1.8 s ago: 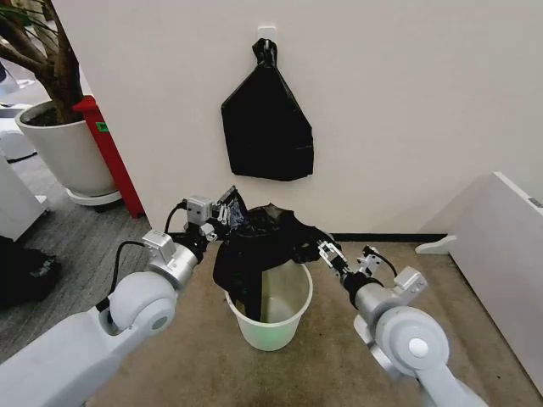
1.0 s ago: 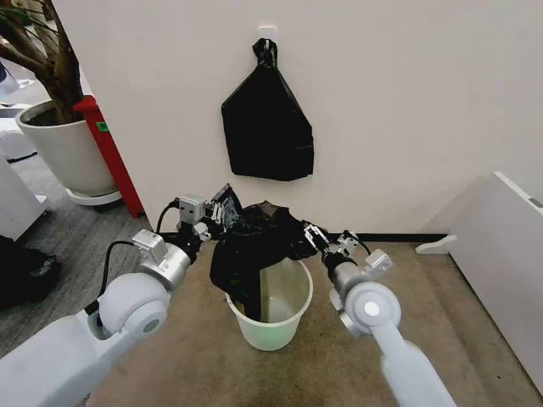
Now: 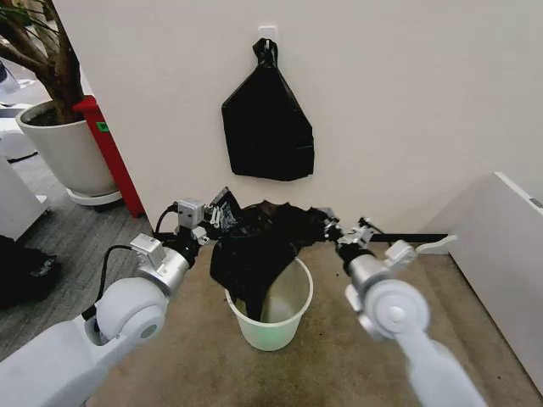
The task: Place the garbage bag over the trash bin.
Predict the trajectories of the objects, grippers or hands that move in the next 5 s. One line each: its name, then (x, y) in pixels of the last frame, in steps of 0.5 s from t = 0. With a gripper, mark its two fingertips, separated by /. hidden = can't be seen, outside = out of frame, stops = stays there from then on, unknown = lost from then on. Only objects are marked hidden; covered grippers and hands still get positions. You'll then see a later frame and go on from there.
black garbage bag: (262, 243) (268, 266) (271, 285) (272, 304) (270, 312) (270, 307) (269, 300) stops
robot's left gripper: (227, 193)/(227, 193) (230, 238)/(230, 239) (230, 257)/(230, 257) (206, 293)/(207, 293) (207, 313)/(207, 313) (210, 305)/(211, 305) (214, 296)/(214, 296) (208, 299)/(208, 299) (204, 299)/(204, 299) (207, 297)/(207, 297) (209, 301)/(209, 301)
robot's right gripper: (323, 216)/(323, 215) (317, 243)/(317, 243) (318, 248)/(318, 248) (326, 296)/(326, 296) (325, 309)/(325, 309) (325, 300)/(325, 300) (319, 293)/(319, 293) (320, 294)/(320, 294) (320, 294)/(320, 294) (316, 291)/(315, 291) (313, 296)/(313, 296)

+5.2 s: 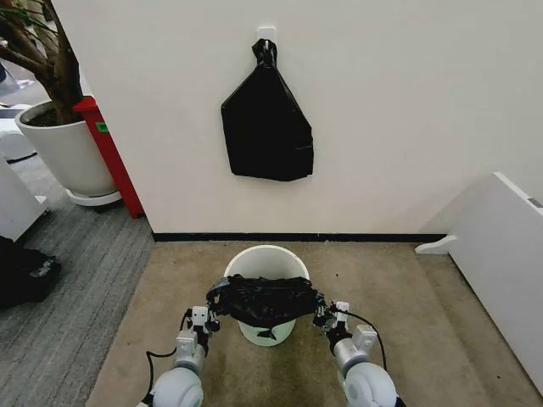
robot's left gripper: (212, 301)/(212, 301) (197, 295)/(207, 296) (192, 298)/(220, 304) (185, 297)/(215, 303) (182, 297)/(212, 301) (182, 294)/(212, 299) (183, 286)/(213, 293) (184, 287)/(215, 295) (188, 288)/(218, 295) stops
robot's right gripper: (313, 296)/(313, 296) (319, 298)/(311, 298) (333, 300)/(309, 302) (334, 296)/(307, 299) (346, 294)/(317, 297) (324, 247)/(294, 259) (248, 243)/(223, 270) (229, 251)/(208, 279) (234, 246)/(213, 271) (239, 253)/(216, 275) (244, 259)/(218, 279)

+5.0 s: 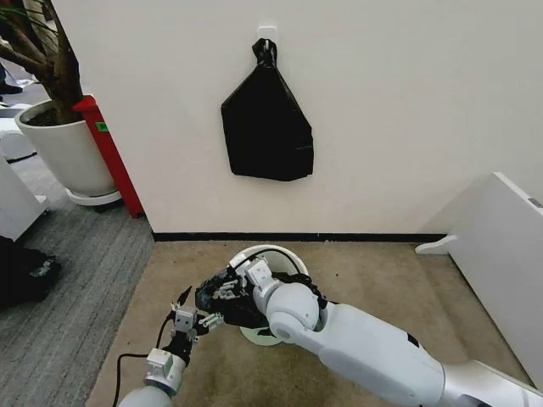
black garbage bag: (260, 298) (260, 298) (260, 298) (260, 298) (260, 298) (260, 296) (259, 285) (257, 276) (254, 279) (252, 281) (256, 294)
pale green trash bin: (267, 295) (267, 295) (267, 295) (267, 295) (267, 295) (267, 295) (266, 280) (267, 267) (268, 271) (270, 276) (272, 296)
robot's left gripper: (191, 288)/(222, 296) (178, 291)/(212, 297) (148, 289)/(187, 291) (145, 286)/(186, 287) (146, 275)/(187, 276) (145, 272)/(186, 272) (148, 273)/(188, 273) (146, 269)/(188, 269) (149, 267)/(189, 267) stops
robot's right gripper: (244, 259)/(218, 279) (248, 254)/(217, 271) (283, 214)/(258, 224) (287, 232)/(273, 252) (292, 240)/(282, 260) (280, 259)/(275, 268) (282, 253)/(282, 253) (281, 233)/(281, 234) (296, 243)/(296, 243) (304, 268)/(304, 268) (306, 294)/(306, 294)

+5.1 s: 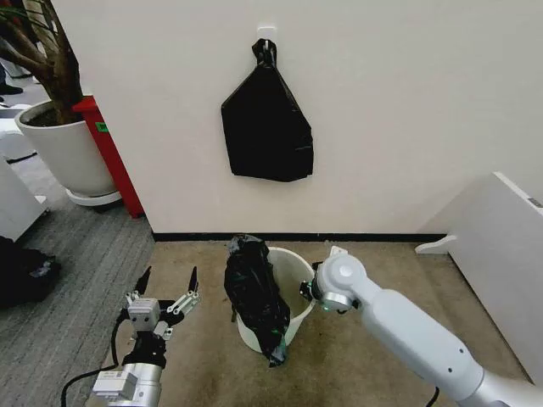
robot's left gripper: (148, 270)/(191, 269) (146, 271)/(190, 269) (146, 269)/(189, 268) (149, 263)/(191, 263) (162, 257)/(199, 260) (184, 269)/(217, 274) (196, 267)/(228, 271) (204, 266)/(236, 267) (210, 269)/(241, 269) (215, 281)/(246, 282) (223, 285)/(254, 286)
robot's right gripper: (307, 297)/(307, 297) (307, 296)/(307, 296) (310, 292)/(307, 291) (317, 277)/(299, 269) (356, 242)/(327, 236) (409, 250)/(377, 248) (407, 277)/(374, 275) (404, 277)/(372, 274) (400, 278)/(368, 275) (397, 280)/(366, 276) (396, 281)/(365, 277)

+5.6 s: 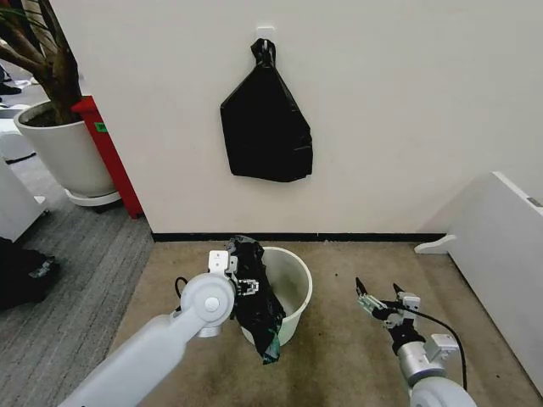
black garbage bag: (253, 295) (253, 295) (253, 295) (253, 295) (255, 294) (257, 292) (261, 290) (262, 291) (262, 291) (263, 288) (264, 285)
robot's left gripper: (221, 283)/(252, 283) (194, 287)/(227, 285) (187, 301)/(221, 298) (188, 304)/(223, 302) (189, 299)/(223, 297) (195, 288)/(229, 286) (209, 280)/(240, 277) (222, 284)/(251, 281) (230, 291)/(245, 289) (234, 293)/(235, 293) (233, 287)/(234, 287)
robot's right gripper: (392, 282)/(361, 279) (342, 257)/(315, 252) (277, 271)/(249, 271) (272, 278)/(254, 276) (270, 275)/(267, 274) (283, 267)/(283, 267) (291, 264)/(290, 264) (291, 263)/(291, 263) (296, 260)/(296, 260) stops

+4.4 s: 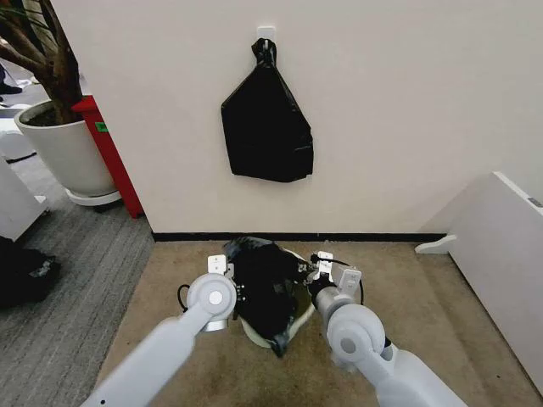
black garbage bag: (263, 289) (264, 286) (255, 265) (243, 248) (238, 242) (238, 242) (238, 242) (250, 248) (258, 251) (261, 249) (256, 245)
pale green trash bin: (272, 297) (272, 294) (265, 262) (252, 252) (246, 250) (246, 251) (245, 256) (253, 261) (259, 258) (261, 254) (257, 248)
robot's left gripper: (234, 293)/(236, 293) (233, 292)/(233, 292) (228, 262)/(229, 262) (212, 239)/(213, 239) (205, 226)/(206, 226) (206, 227)/(206, 227) (206, 231)/(207, 231) (213, 232)/(214, 232) (217, 228)/(218, 228) (220, 227)/(221, 227) (215, 227)/(216, 227)
robot's right gripper: (298, 259)/(298, 259) (299, 258)/(299, 258) (306, 239)/(302, 239) (300, 200)/(278, 211) (272, 203)/(243, 215) (264, 202)/(253, 205) (262, 191)/(261, 191) (291, 204)/(291, 204) (301, 226)/(301, 226) (310, 222)/(310, 223) (324, 216)/(314, 222)

